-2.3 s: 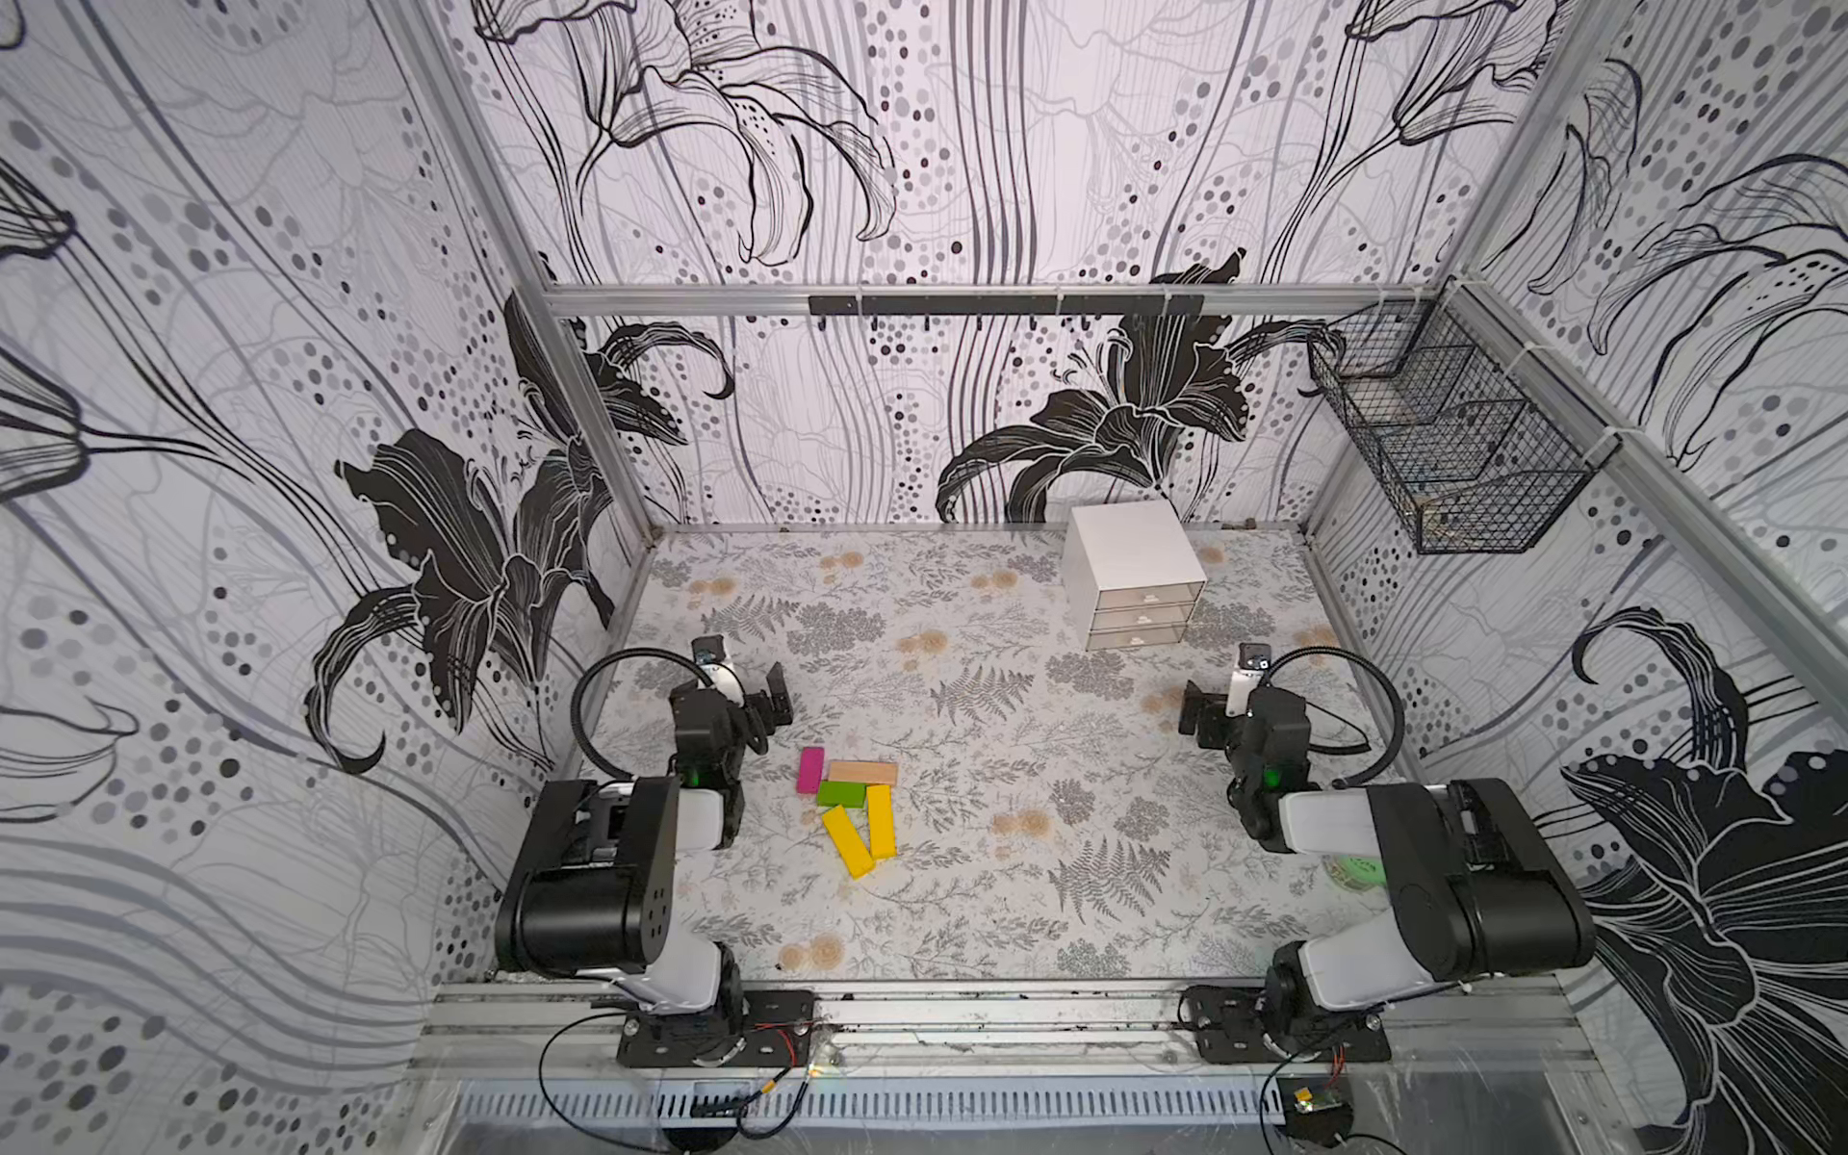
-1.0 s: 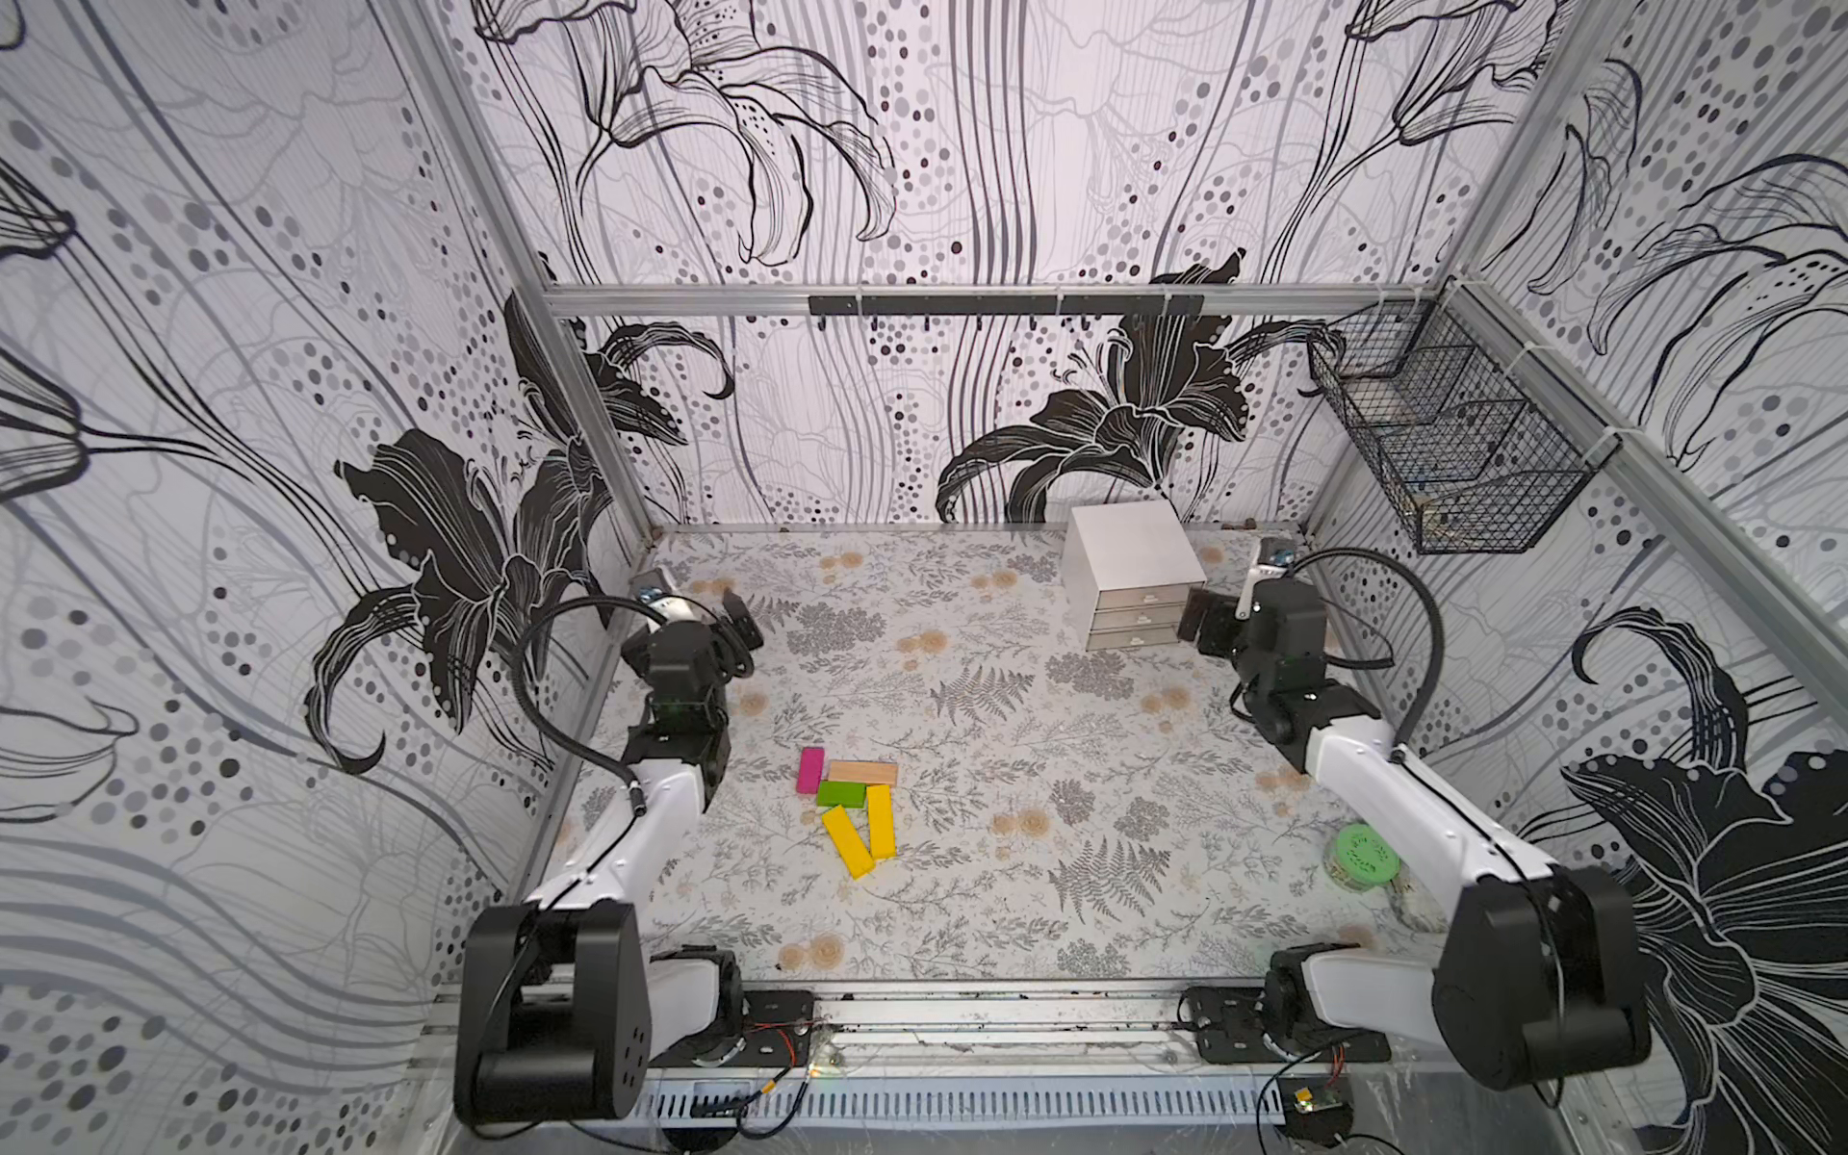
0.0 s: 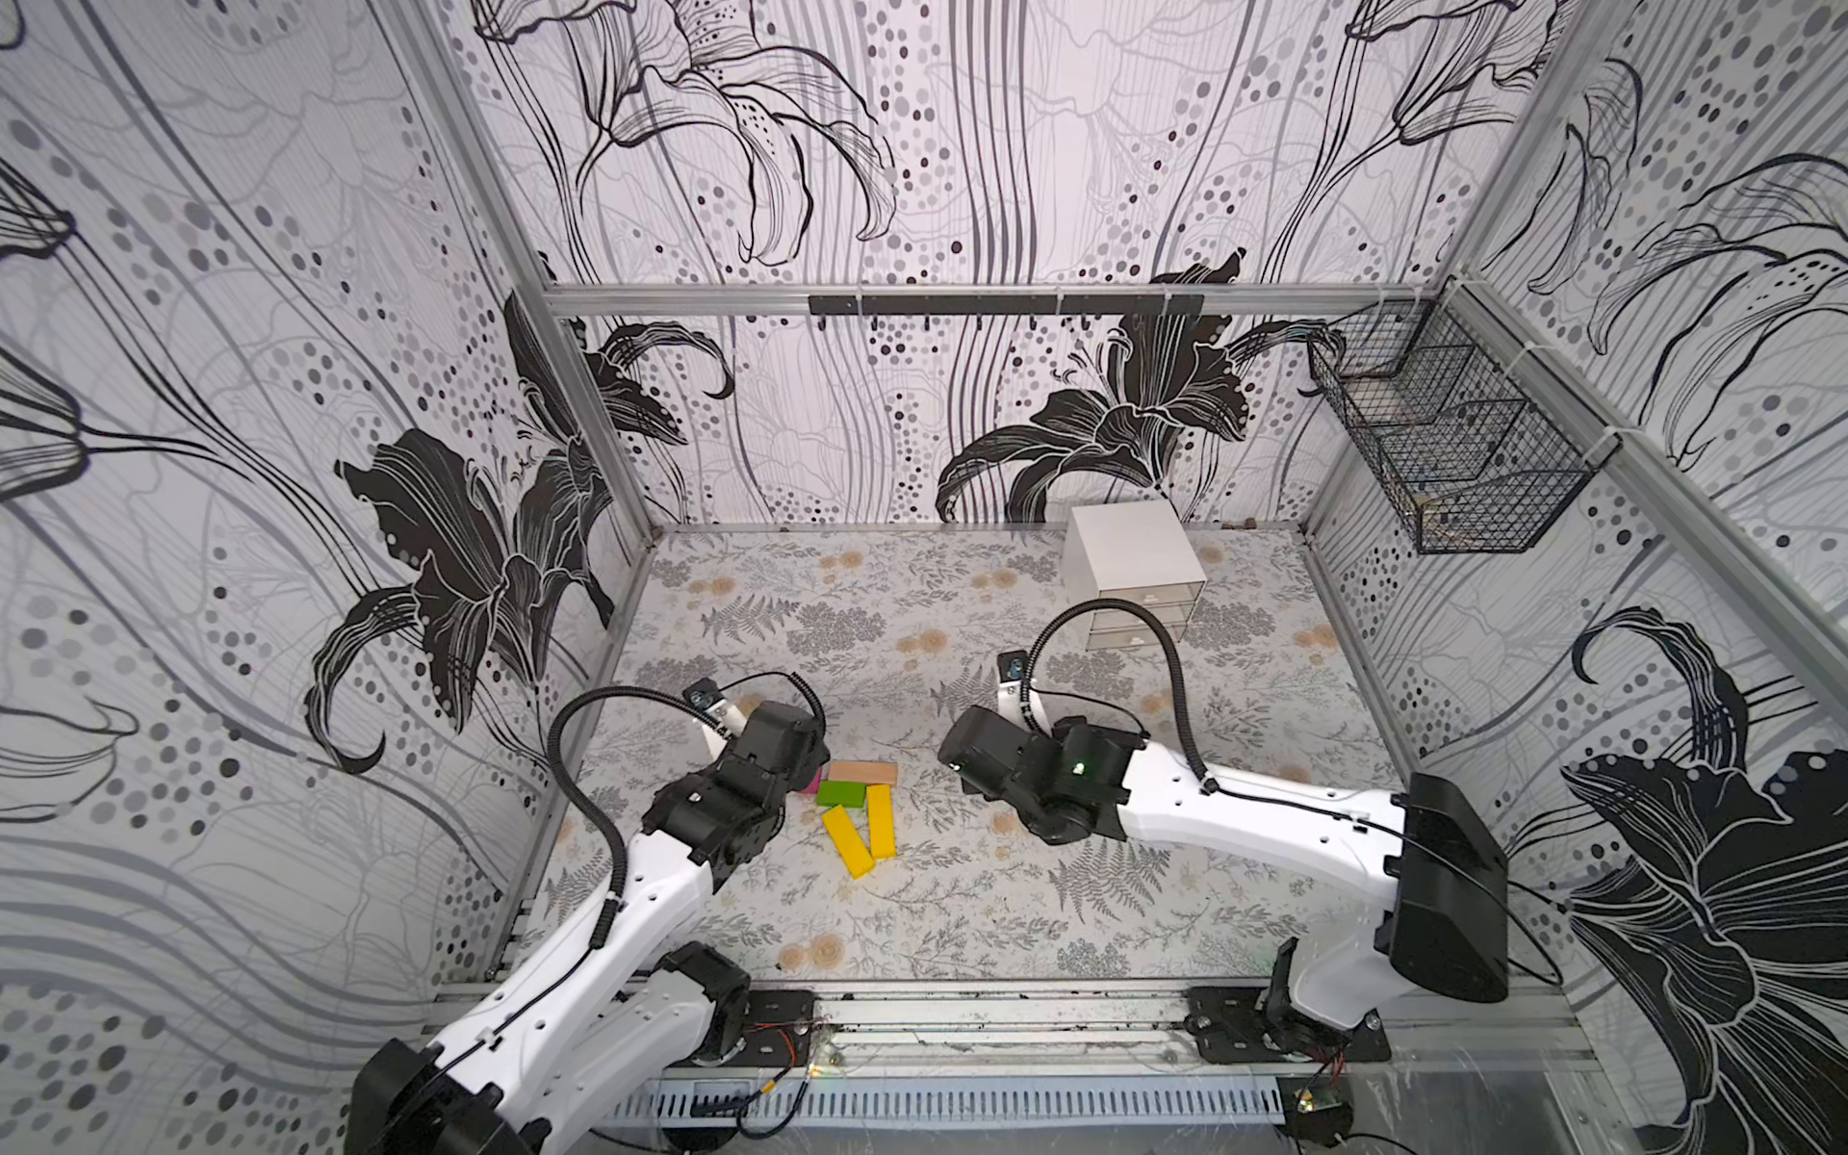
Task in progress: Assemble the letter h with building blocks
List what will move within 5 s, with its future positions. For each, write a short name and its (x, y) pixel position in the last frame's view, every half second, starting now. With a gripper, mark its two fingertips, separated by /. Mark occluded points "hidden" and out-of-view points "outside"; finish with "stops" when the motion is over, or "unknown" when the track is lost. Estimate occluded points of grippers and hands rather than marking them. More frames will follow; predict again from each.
long yellow block: (881, 820) (881, 820) (881, 820) (904, 819) (963, 817) (1022, 815) (1014, 792) (975, 760) (962, 748) stops
robot's left gripper: (728, 771)/(794, 727) (705, 814)/(752, 770) (724, 830)/(757, 795) (741, 829)/(762, 806) (758, 817)/(771, 803) (763, 813)/(773, 802) (766, 811)/(776, 802) (772, 808)/(780, 800) (772, 810)/(780, 802) (767, 817)/(782, 802) (752, 815)/(783, 783)
robot's right gripper: (976, 745)/(1054, 734) (865, 797)/(922, 778) (862, 813)/(915, 795) (867, 815)/(908, 802) (890, 814)/(911, 808) (1041, 813)/(1062, 811) (1026, 794)/(1048, 793) (947, 734)/(968, 733) (952, 737)/(976, 736) (941, 734)/(985, 731) (873, 747)/(922, 729)

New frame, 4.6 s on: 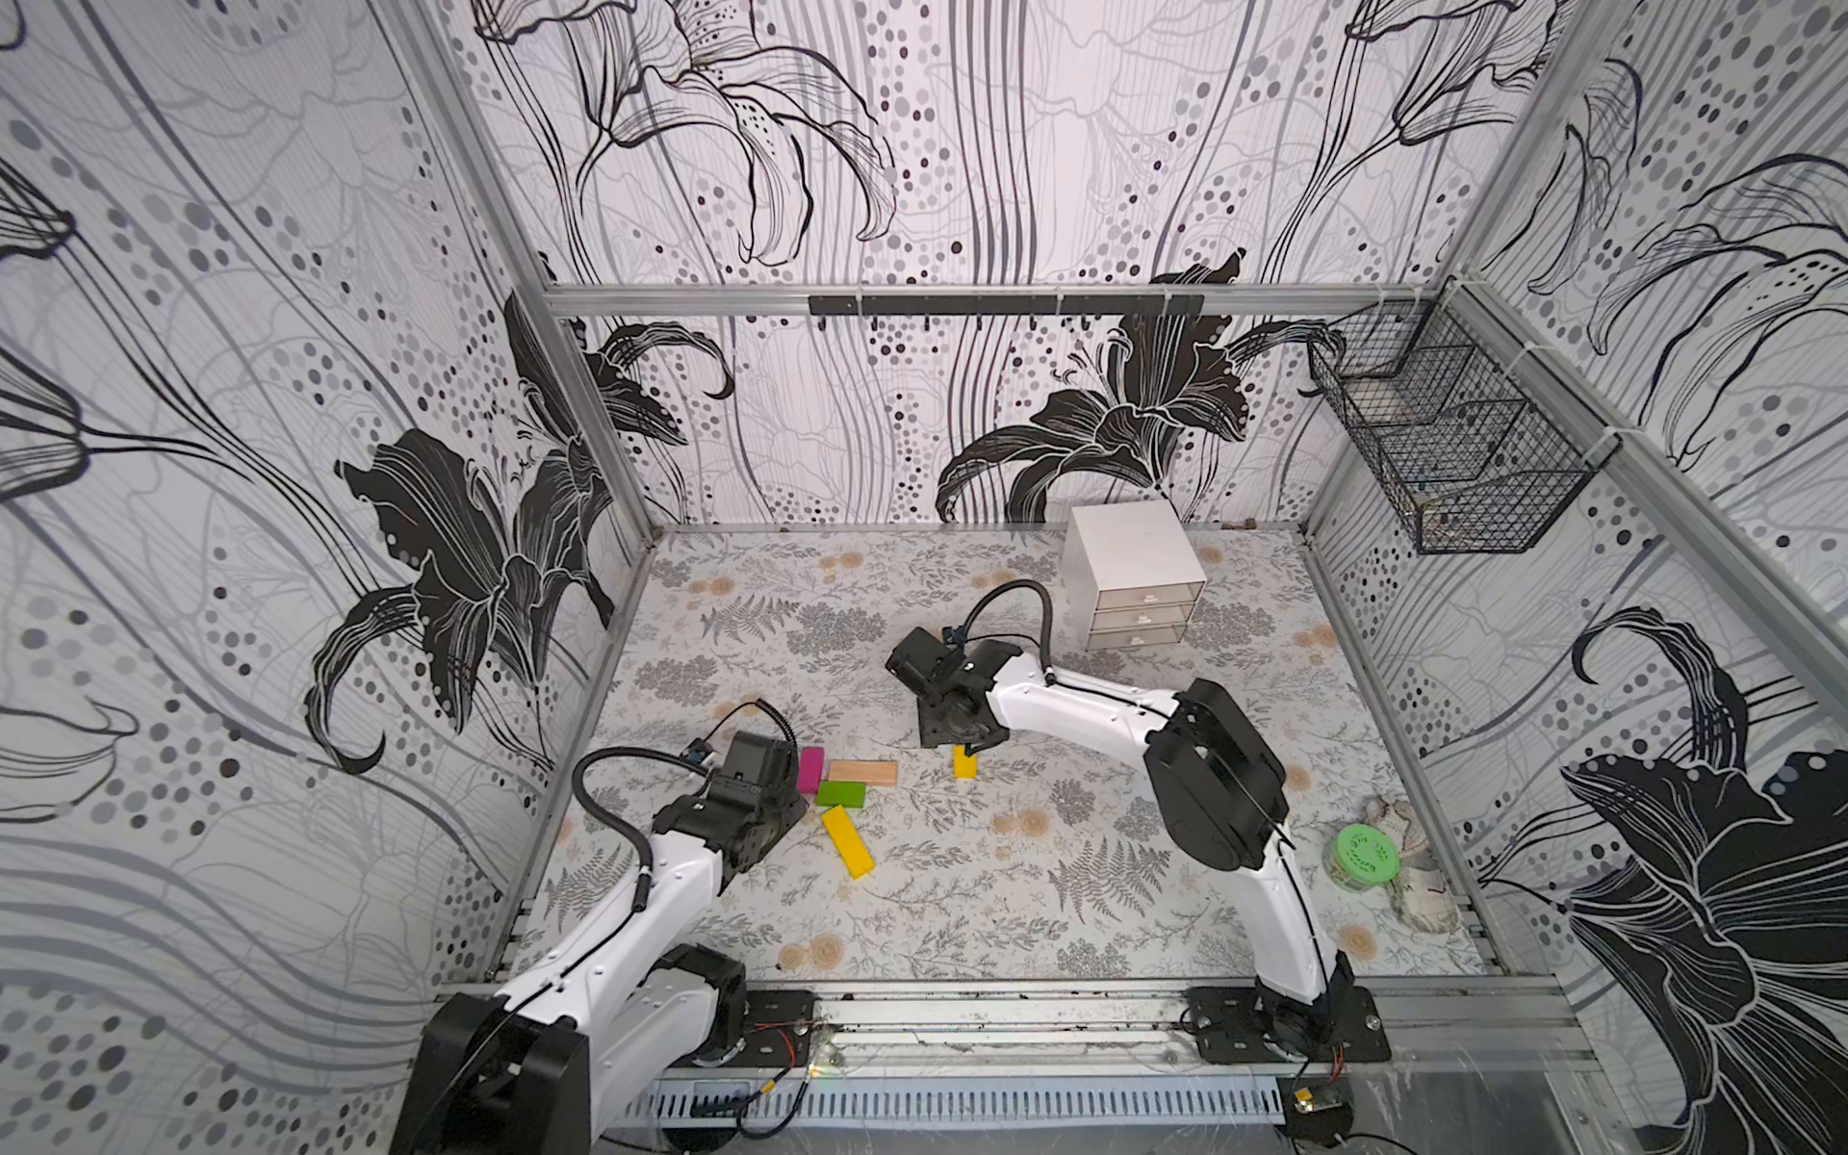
robot's right gripper: (938, 726)/(984, 723) (861, 757)/(910, 735) (860, 781)/(903, 753) (862, 758)/(904, 734) (839, 805)/(886, 781) (809, 787)/(863, 777) (824, 802)/(877, 794) (815, 794)/(869, 786) (832, 783)/(882, 776) (841, 786)/(897, 776) (854, 781)/(902, 784)

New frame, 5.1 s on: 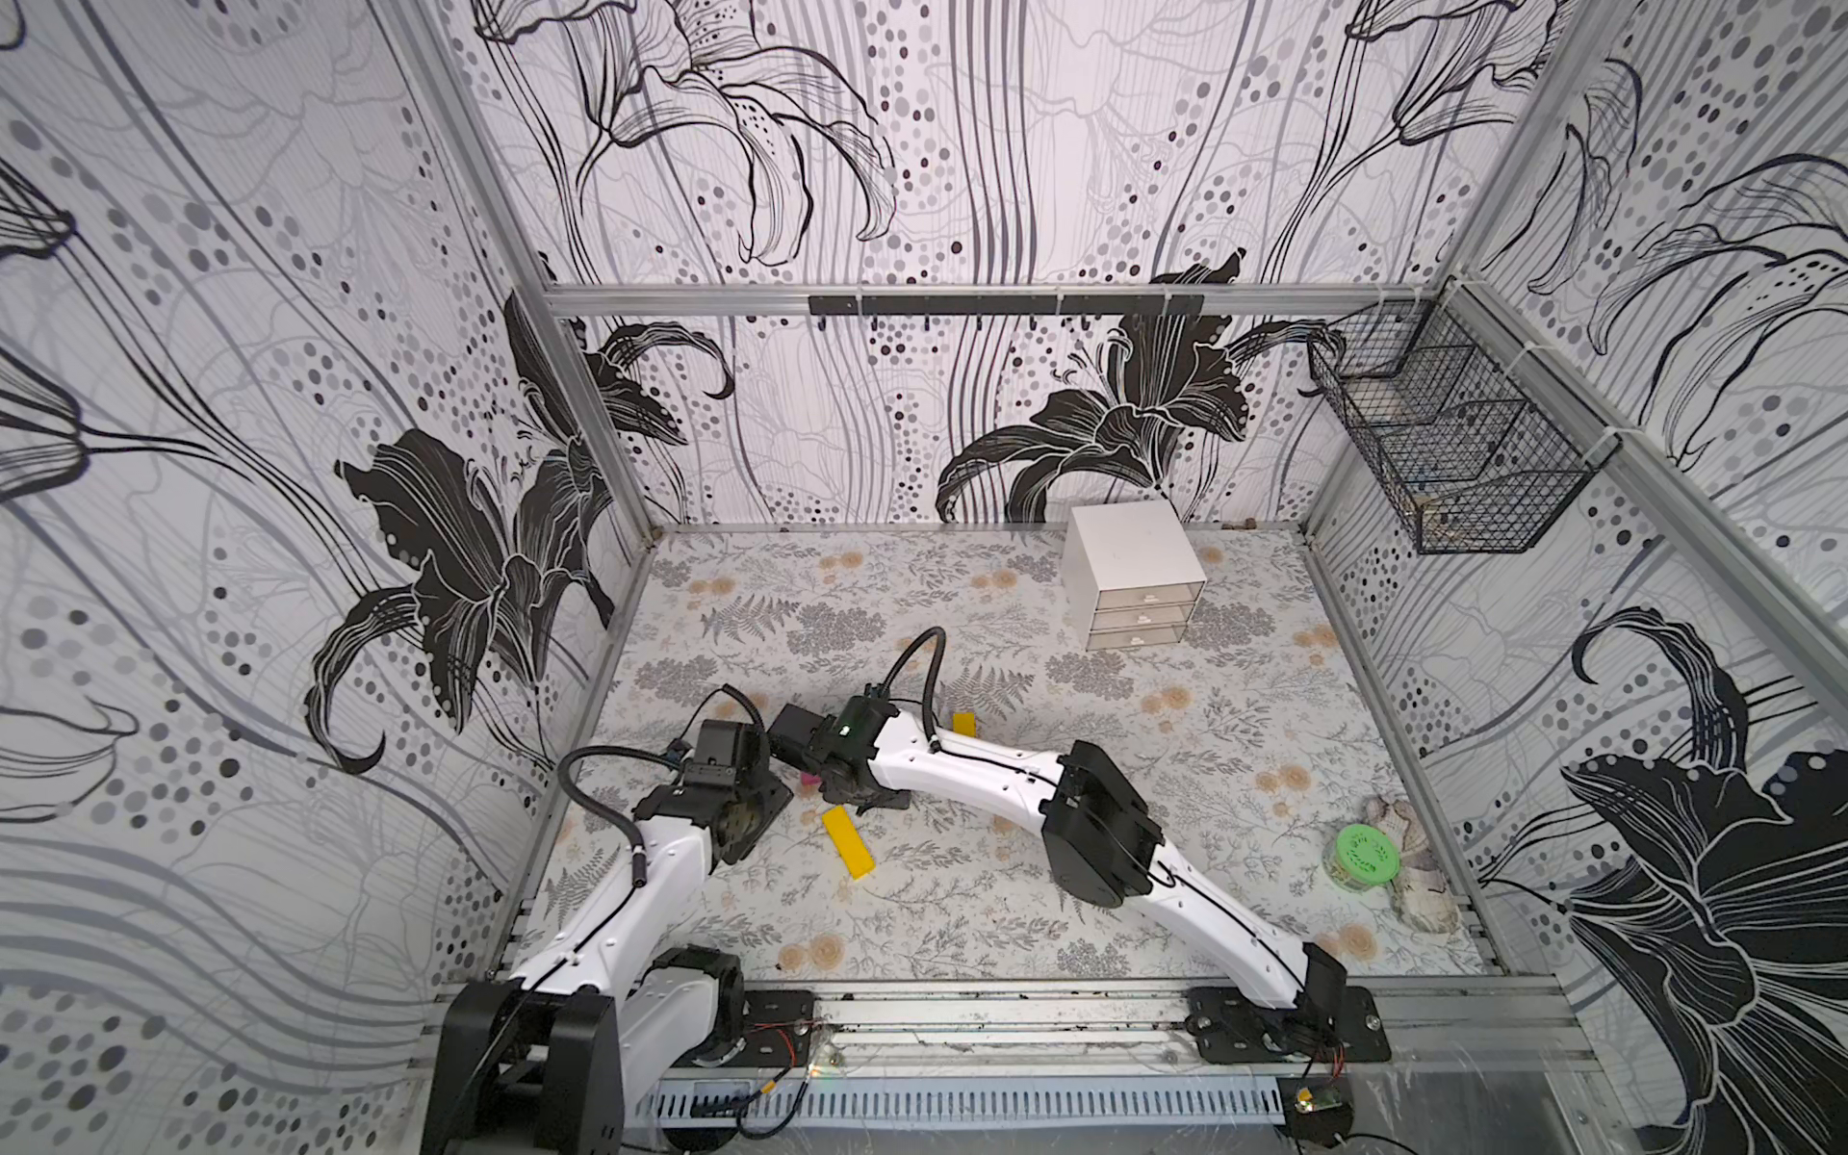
robot's left gripper: (750, 820)/(775, 790) (758, 797)/(785, 765) (788, 776)/(815, 748) (781, 775)/(808, 748) (774, 787)/(802, 759) stops
robot's right gripper: (859, 781)/(899, 784) (898, 795)/(942, 789) (956, 817)/(1000, 810) (966, 811)/(1009, 807) (960, 806)/(1003, 805) (956, 802)/(1000, 801) stops

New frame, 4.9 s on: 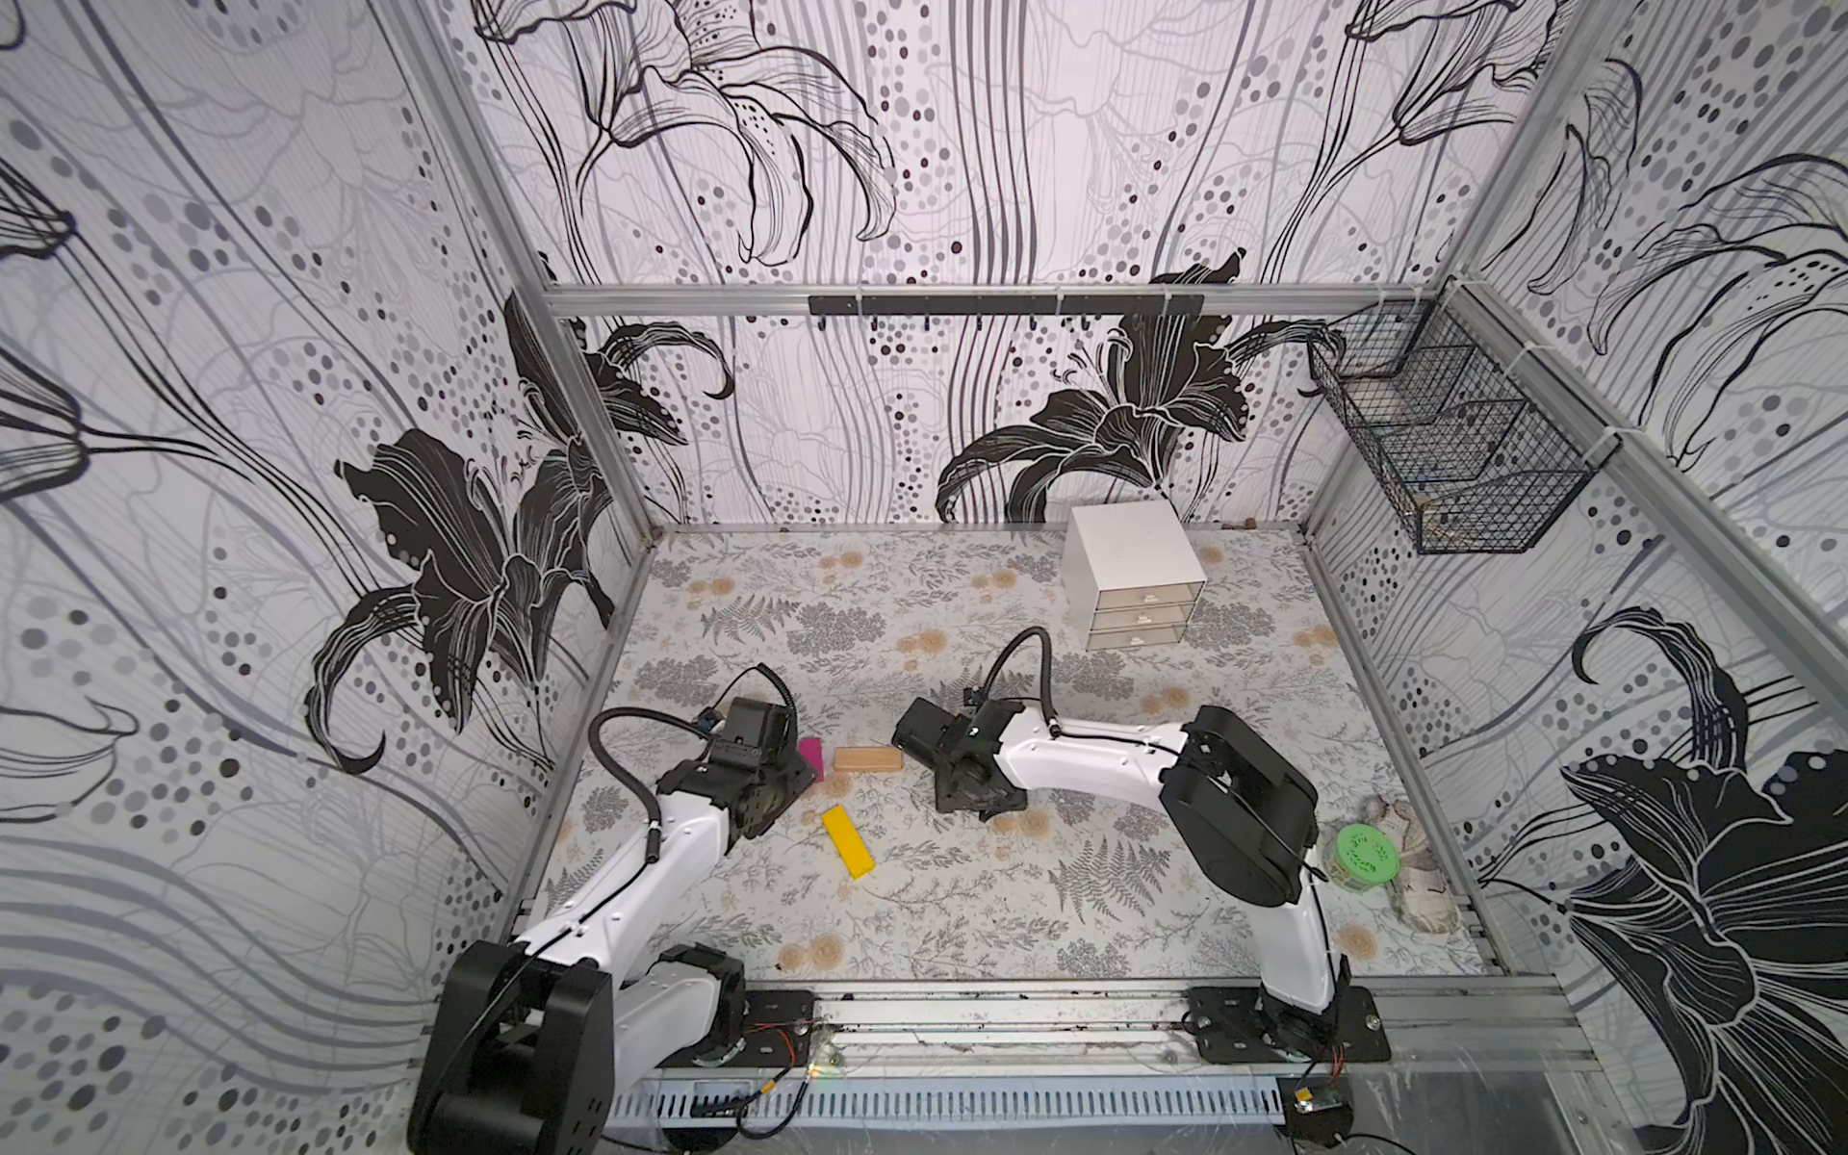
robot's right gripper: (957, 791)/(1004, 790) (952, 793)/(1011, 790) (1006, 796)/(1031, 795) (1032, 808)/(1044, 808) (1009, 792)/(1020, 792) (1003, 787)/(1013, 787) (1002, 795)/(1018, 793) (975, 833)/(992, 831) (973, 832)/(987, 832) (966, 811)/(980, 812) (966, 805)/(979, 806)

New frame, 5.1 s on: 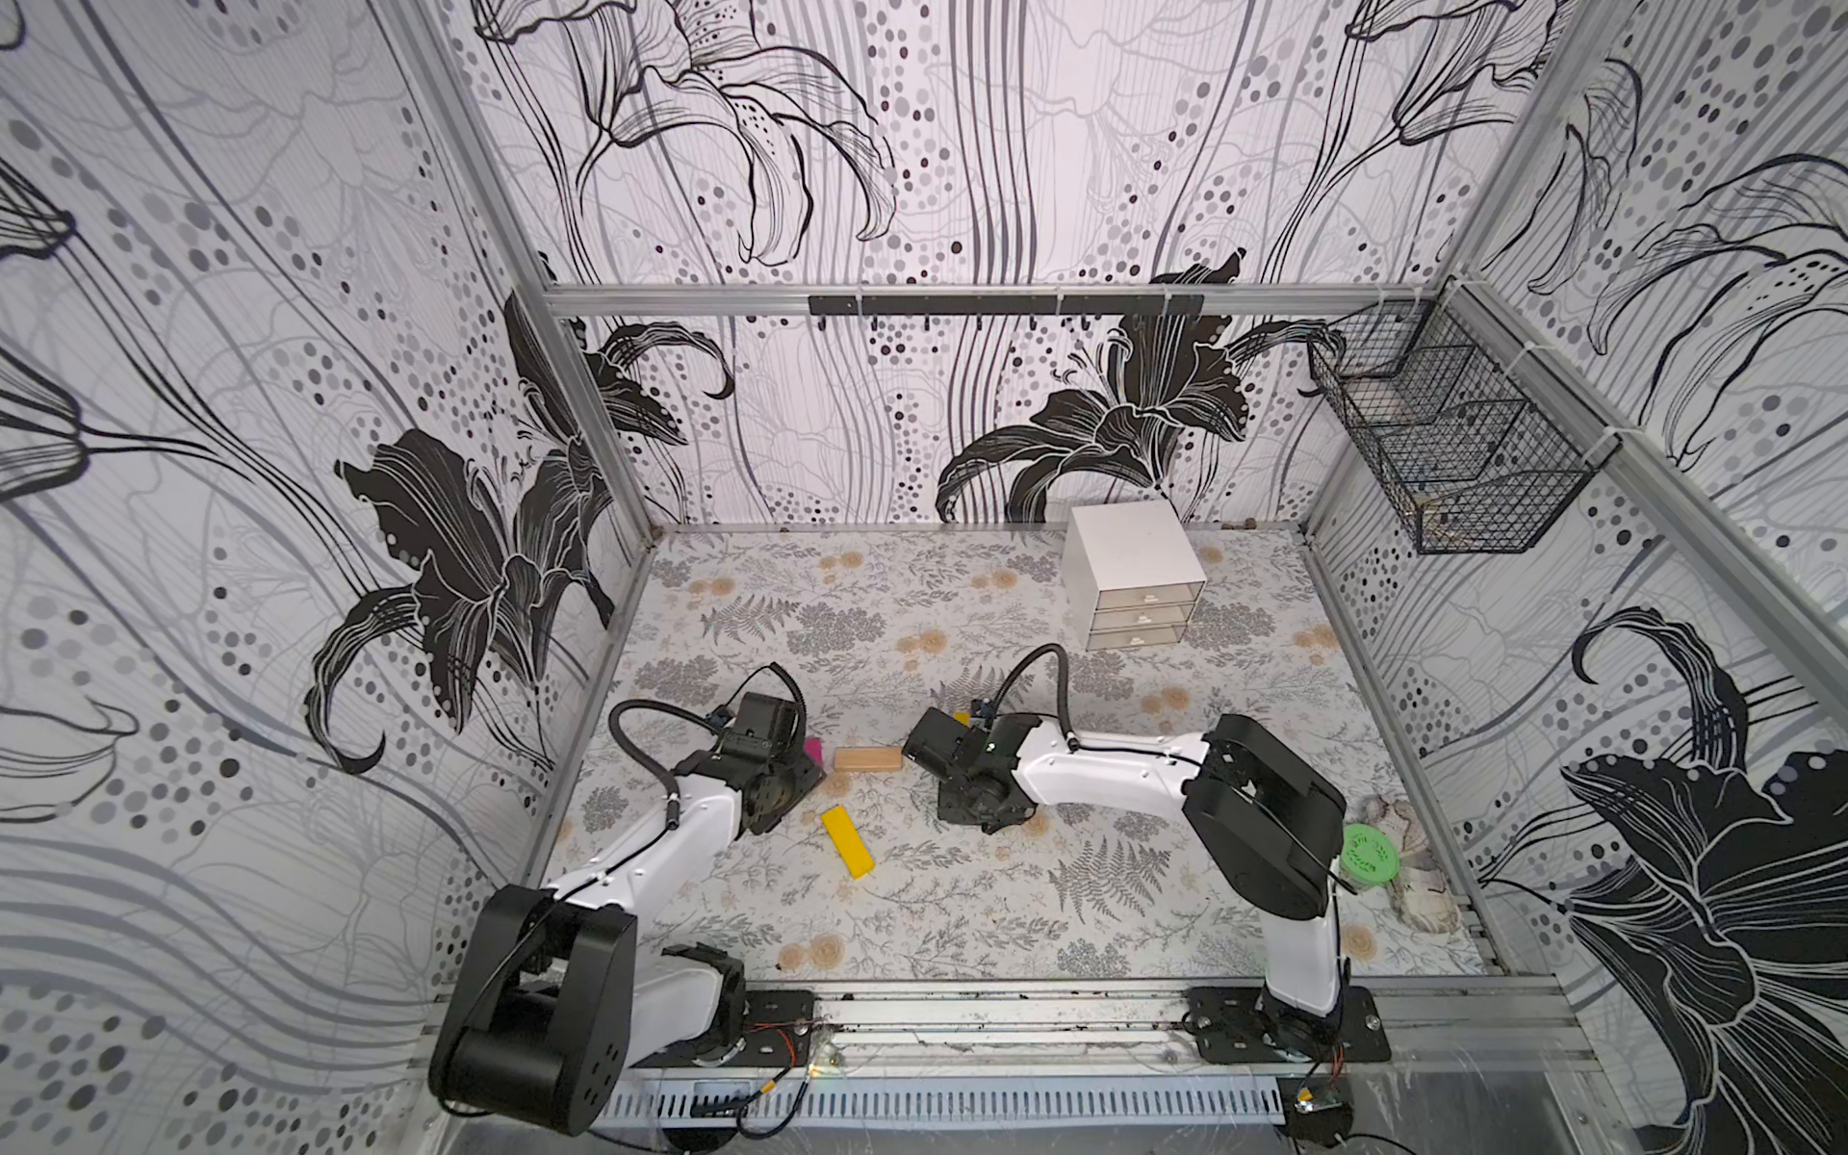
robot's left gripper: (779, 795)/(808, 768) (779, 795)/(808, 768) (779, 795)/(808, 768) (778, 796)/(808, 769) (779, 798)/(808, 771) (779, 798)/(808, 771) (779, 799)/(808, 772) (779, 799)/(808, 772) (779, 795)/(811, 766) (796, 763)/(823, 742) (798, 752)/(812, 741)
robot's right gripper: (966, 805)/(979, 806) (966, 805)/(979, 806) (934, 799)/(949, 798) (913, 789)/(926, 788) (924, 788)/(937, 787) (936, 783)/(948, 782) (937, 784)/(950, 783) (941, 784)/(953, 782) (929, 775)/(944, 773) (996, 818)/(998, 817) (1030, 796)/(1034, 796)

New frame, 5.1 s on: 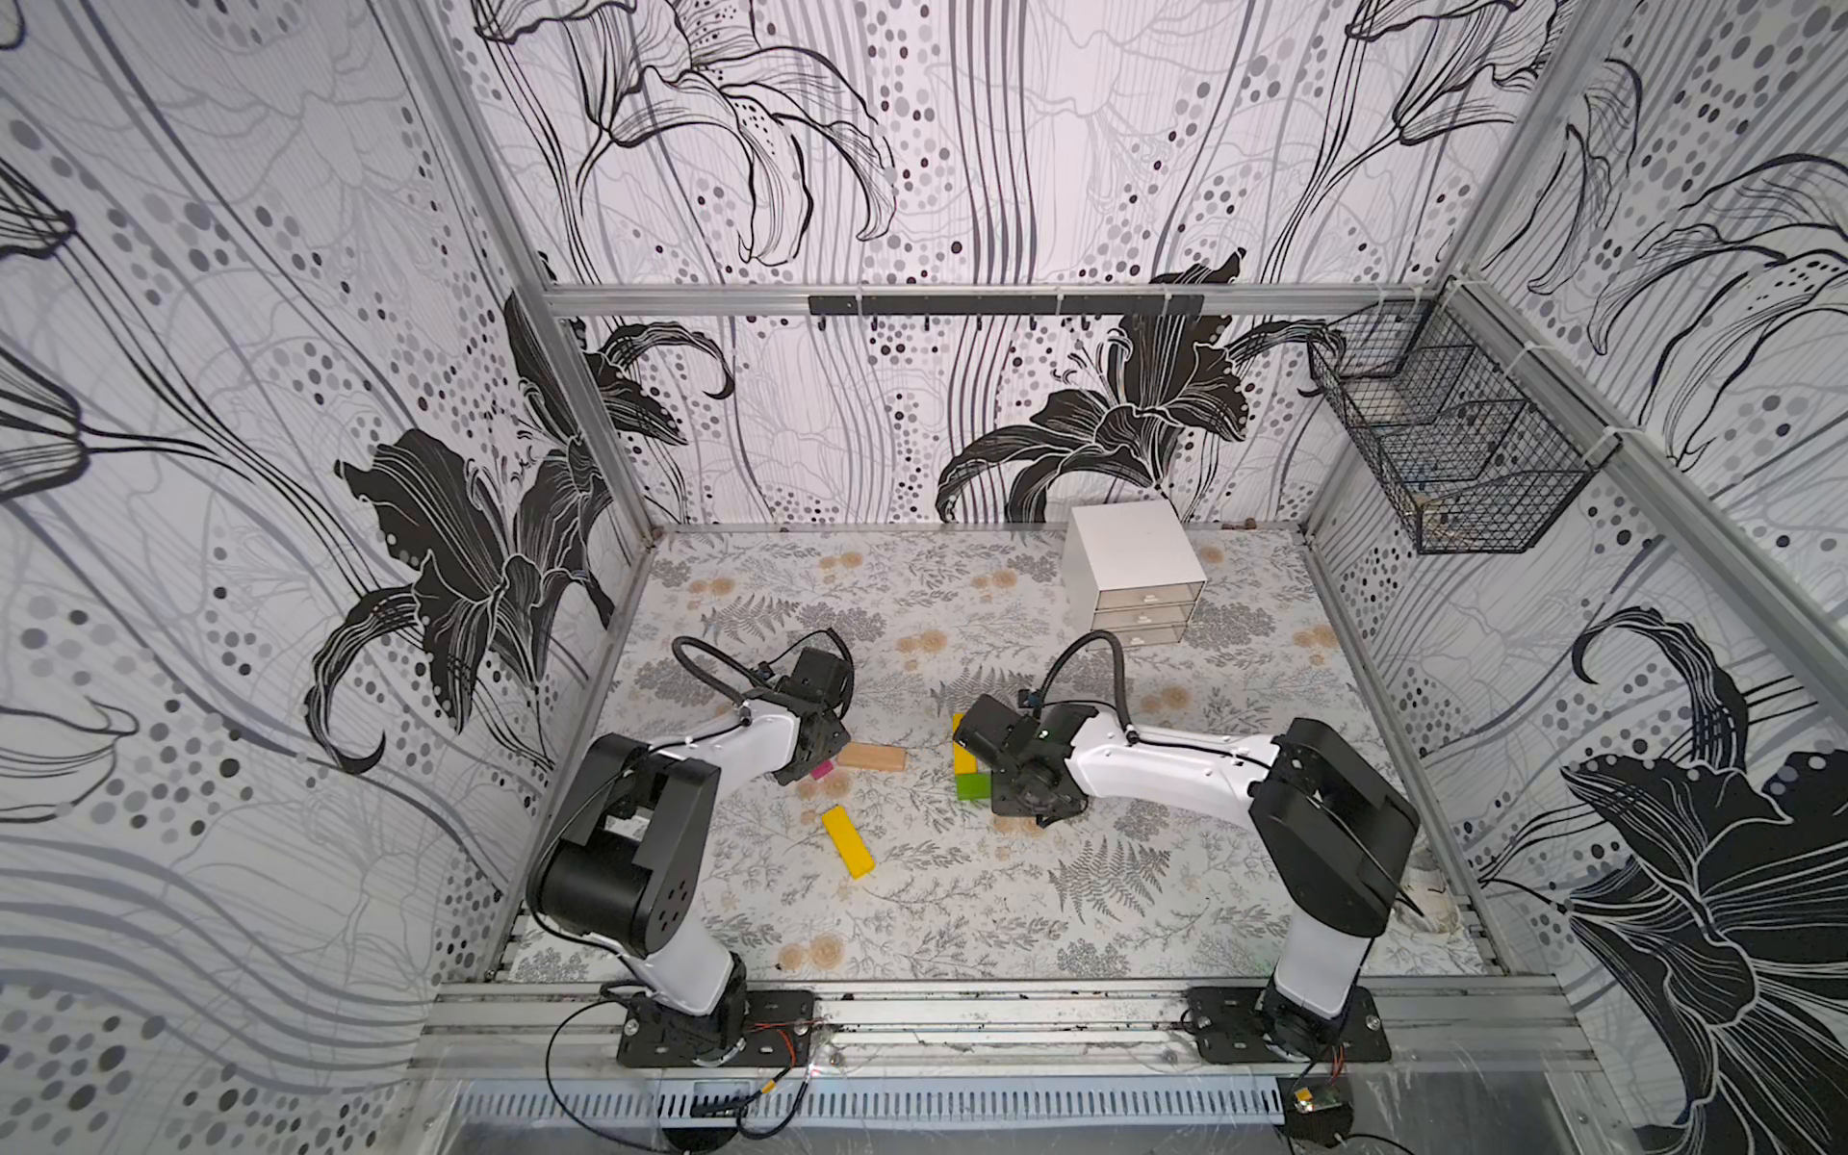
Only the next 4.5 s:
short magenta block: (817, 757) (820, 748) (869, 823) (882, 825) (890, 826) (918, 826) hidden hidden hidden hidden
robot's left gripper: (796, 752)/(811, 742) (804, 739)/(821, 729) (860, 810)/(878, 802) (874, 812)/(891, 803) (878, 815)/(895, 807) (911, 816)/(929, 809) (877, 824)/(926, 807) (786, 799)/(821, 774) (794, 810)/(825, 787) (810, 802)/(836, 783)
robot's right gripper: (1026, 796)/(1030, 796) (1019, 792)/(1022, 792) (1009, 787)/(1012, 787) (1004, 786)/(1006, 786) (1000, 785)/(1014, 785) (1014, 775)/(1056, 776) (952, 839)/(1002, 831) (906, 835)/(942, 826) (918, 840)/(938, 832) (1048, 774)/(1070, 773)

